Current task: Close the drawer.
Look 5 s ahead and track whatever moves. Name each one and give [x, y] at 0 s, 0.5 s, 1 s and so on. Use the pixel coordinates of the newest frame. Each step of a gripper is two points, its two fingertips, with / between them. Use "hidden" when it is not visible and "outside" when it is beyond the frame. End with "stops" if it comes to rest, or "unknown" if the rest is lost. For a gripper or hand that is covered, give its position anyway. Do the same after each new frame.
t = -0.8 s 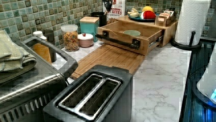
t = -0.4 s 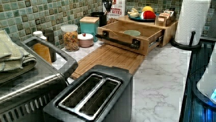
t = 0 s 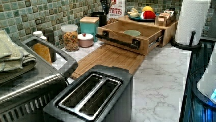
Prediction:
wooden drawer with black handle: [130, 36] [130, 36] [130, 36] [130, 36] [130, 36] [130, 36] [131, 36] [137, 33] [143, 29] [145, 28] [145, 28]
light green bowl: [132, 35] [132, 35] [132, 35] [132, 35] [132, 35] [132, 35] [133, 34] [137, 32] hidden hidden hidden
black robot gripper: [107, 14]/[106, 14] [103, 25]/[102, 24] [99, 36]/[97, 36] [103, 45]/[101, 45] [106, 50]/[104, 50] [111, 52]/[109, 51] [116, 48]/[114, 47] [122, 43]/[120, 42] [130, 38]/[128, 37] [133, 36]/[132, 35] [133, 36]/[132, 35]

